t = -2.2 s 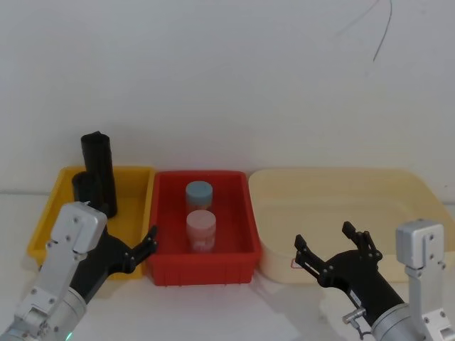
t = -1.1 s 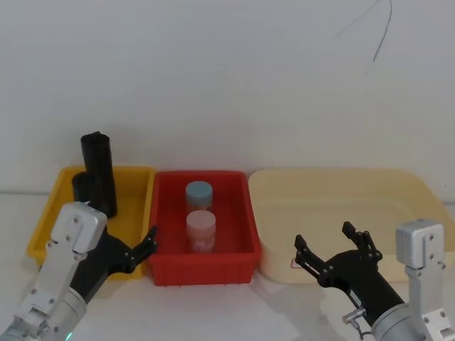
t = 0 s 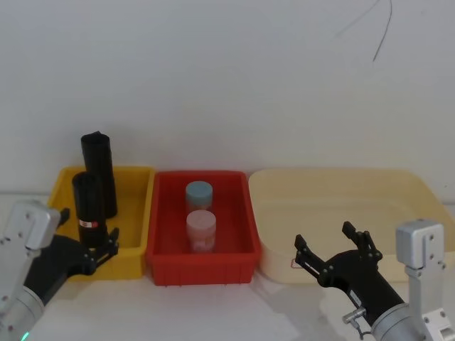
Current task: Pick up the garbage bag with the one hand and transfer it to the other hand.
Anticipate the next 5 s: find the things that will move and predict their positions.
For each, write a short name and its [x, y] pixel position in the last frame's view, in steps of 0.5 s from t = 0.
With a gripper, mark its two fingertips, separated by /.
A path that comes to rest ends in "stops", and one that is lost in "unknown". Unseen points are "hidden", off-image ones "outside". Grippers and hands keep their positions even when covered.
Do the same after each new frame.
black garbage bag roll: [91, 214] [91, 214] [91, 214] [91, 214] [91, 214] [102, 200] [118, 176] [135, 152] [163, 162] [195, 187] [209, 190]
robot's left gripper: [70, 211]/[117, 232] [58, 201]/[105, 218] [56, 197]/[102, 212] [71, 191]/[113, 205] [85, 191]/[108, 199] [90, 181]/[108, 188] [96, 121]/[114, 130] [126, 103]/[143, 114] [171, 132]/[184, 144] [206, 158]/[218, 173] [221, 161]/[232, 177]
robot's right gripper: [299, 239]/[345, 226] [299, 239]/[345, 226] [299, 239]/[345, 226] [299, 239]/[345, 226] [299, 239]/[345, 226] [294, 240]/[339, 223] [276, 233]/[318, 206] [255, 236]/[291, 198] [242, 246]/[274, 204] [249, 250]/[282, 213] [261, 267]/[293, 234]

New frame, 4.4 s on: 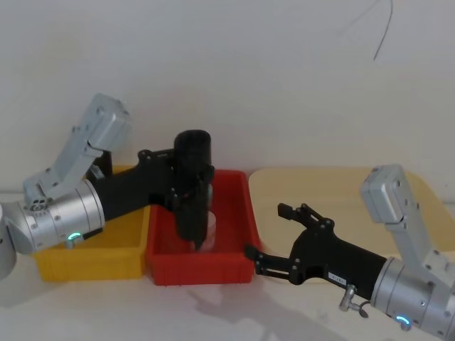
black garbage bag roll: [193, 187] [206, 189] [219, 191] [230, 189] [242, 191] [249, 193] [252, 193] [250, 194] [247, 195] [252, 194] [280, 185]
robot's left gripper: [200, 154]/[212, 169] [220, 161]/[230, 177] [229, 157]/[240, 173] [241, 156]/[252, 171] [254, 156]/[265, 171] [261, 158]/[272, 174] [263, 160]/[275, 175] [264, 160]/[275, 174] [264, 159]/[276, 174] [261, 155]/[280, 178] [253, 150]/[283, 188]
robot's right gripper: [246, 248]/[279, 209] [259, 264]/[292, 230] [258, 270]/[291, 238] [242, 260]/[275, 226] [236, 251]/[270, 217] [236, 240]/[270, 208] [222, 235]/[256, 202] [213, 233]/[245, 202] [214, 227]/[237, 205] [219, 224]/[239, 205] [247, 210]/[270, 194]

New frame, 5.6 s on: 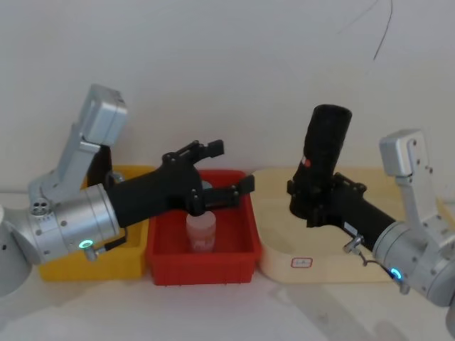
black garbage bag roll: [319, 163] [329, 156] [329, 184] [329, 221] stops
robot's left gripper: [225, 144]/[254, 181] [191, 139]/[225, 171] [156, 140]/[195, 168] [125, 146]/[169, 168] [113, 149]/[158, 170] [110, 150]/[155, 170] stops
robot's right gripper: [291, 185]/[315, 173] [307, 176]/[331, 164] [304, 184]/[333, 168] [300, 189]/[337, 168] [298, 188]/[335, 166] [268, 164]/[304, 136] [229, 182]/[262, 149] [203, 206]/[233, 174] [190, 218]/[219, 188] [180, 223]/[208, 196] [180, 226]/[207, 200]

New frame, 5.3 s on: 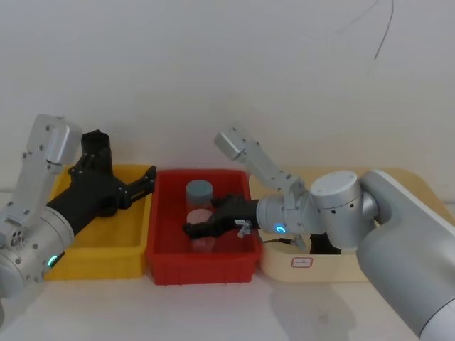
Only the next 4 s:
pink-lidded jar: [201, 231] [201, 231] [202, 230] [209, 214] [237, 171] [276, 154] [281, 194] [279, 202] [275, 201]
robot's right gripper: [184, 229]/[211, 204] [188, 234]/[215, 210] [192, 232]/[209, 216] [195, 216]/[213, 201] [225, 165]/[245, 150] [270, 142]/[295, 126] [281, 139]/[316, 118] [269, 143]/[305, 124] [246, 182]/[284, 164]

